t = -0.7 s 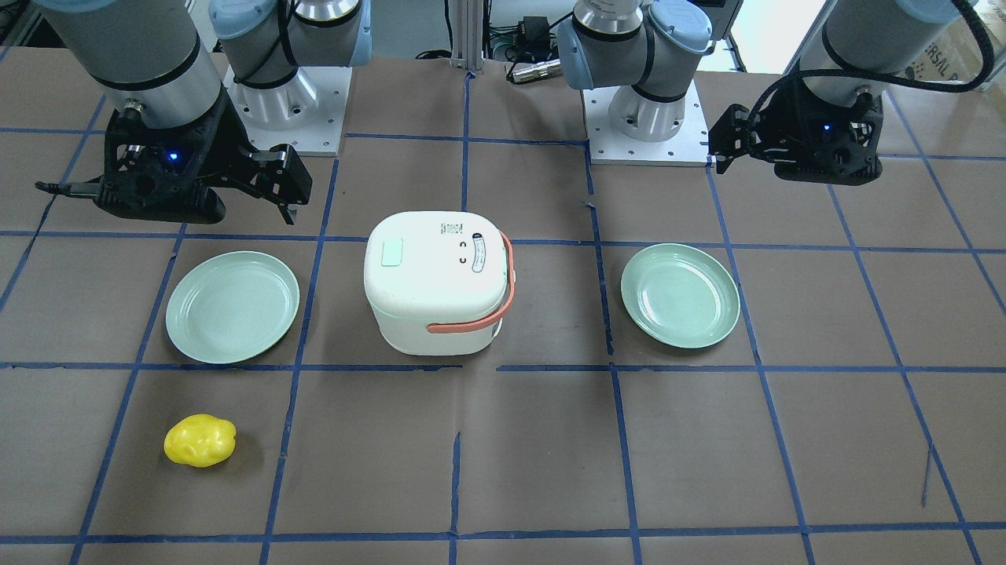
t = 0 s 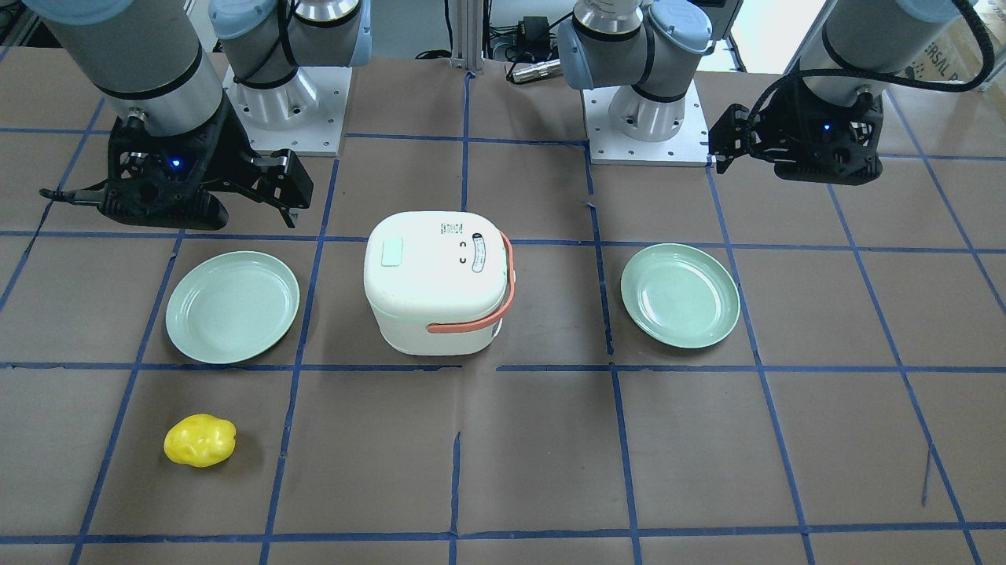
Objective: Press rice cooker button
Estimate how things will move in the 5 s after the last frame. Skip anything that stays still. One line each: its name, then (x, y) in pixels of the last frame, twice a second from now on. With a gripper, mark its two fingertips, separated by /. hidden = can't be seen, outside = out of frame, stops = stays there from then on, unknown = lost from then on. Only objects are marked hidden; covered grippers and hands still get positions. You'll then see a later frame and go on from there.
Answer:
white rice cooker lid: (435, 262) (435, 262) (435, 262) (435, 262) (435, 262) (435, 262) (435, 262) (435, 262) (446, 251) (458, 239) (470, 226)
robot's right gripper: (289, 221)/(207, 215) (289, 223)/(207, 217) (289, 221)/(206, 215) (340, 218)/(260, 211) (376, 229)/(346, 228) (374, 245)/(372, 245) (382, 253)/(381, 253) (386, 255)/(384, 255) (387, 257)/(385, 257) (395, 256)/(388, 256) (415, 255)/(350, 250)

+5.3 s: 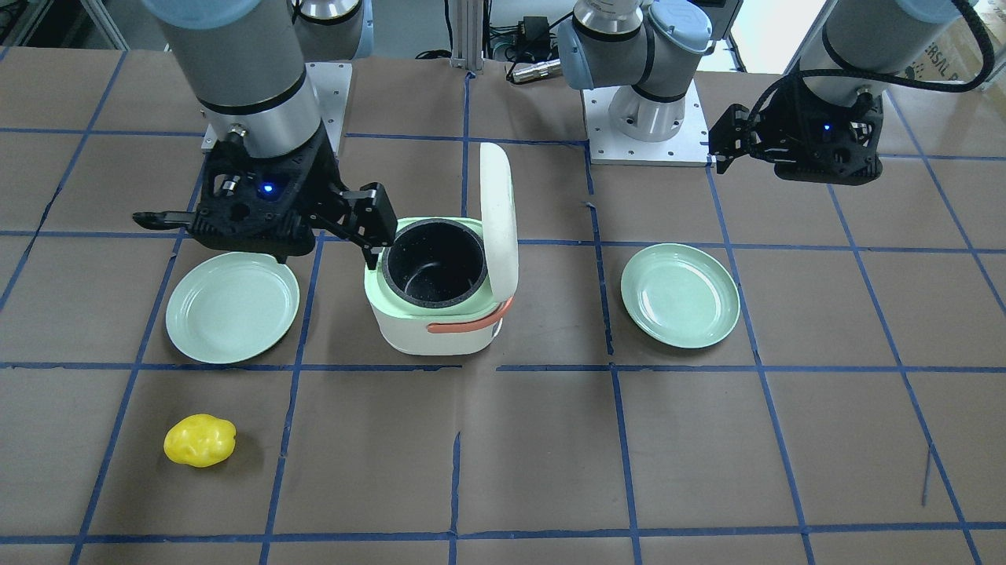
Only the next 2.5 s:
robot's right gripper: (372, 263)/(291, 257) (305, 257)/(220, 249) (295, 246)/(210, 242) (268, 233)/(183, 230) stops

